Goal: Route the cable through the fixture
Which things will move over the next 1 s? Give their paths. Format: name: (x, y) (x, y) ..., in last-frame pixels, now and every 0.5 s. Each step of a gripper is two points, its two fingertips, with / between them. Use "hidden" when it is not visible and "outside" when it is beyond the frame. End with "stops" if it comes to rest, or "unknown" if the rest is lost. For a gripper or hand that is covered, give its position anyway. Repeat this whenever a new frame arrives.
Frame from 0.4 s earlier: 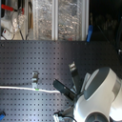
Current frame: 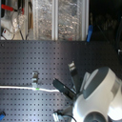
white cable with green marker: (36, 89) (33, 87) (31, 86)
robot's right gripper: (76, 59)/(76, 57) (69, 54)/(70, 53) (69, 53)/(69, 52)

